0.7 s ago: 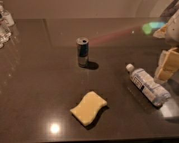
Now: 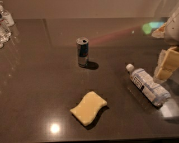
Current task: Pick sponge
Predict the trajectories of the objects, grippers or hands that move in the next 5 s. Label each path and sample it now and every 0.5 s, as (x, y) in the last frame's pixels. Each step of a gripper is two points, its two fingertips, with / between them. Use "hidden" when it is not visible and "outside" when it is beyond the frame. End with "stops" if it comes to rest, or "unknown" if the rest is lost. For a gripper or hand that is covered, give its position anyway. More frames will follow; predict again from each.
yellow sponge: (89, 108) (89, 108) (89, 108) (89, 108) (89, 108) (89, 108) (89, 108) (87, 107) (86, 106) (86, 104) (91, 95)
robot gripper: (152, 35)/(156, 82) (139, 40)/(145, 86) (126, 49)/(133, 96) (112, 59)/(121, 107) (103, 66)/(113, 113) (98, 70)/(108, 118) (93, 75)/(102, 122) (91, 82)/(98, 118) (89, 88)/(94, 114) (89, 92)/(93, 110) (94, 85)/(98, 101)

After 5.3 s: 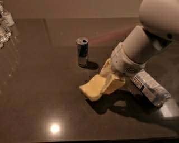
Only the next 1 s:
yellow sponge: (95, 87) (100, 74) (102, 59)
robot gripper: (99, 77)/(102, 93) (104, 63)/(107, 79) (108, 49)/(111, 65)

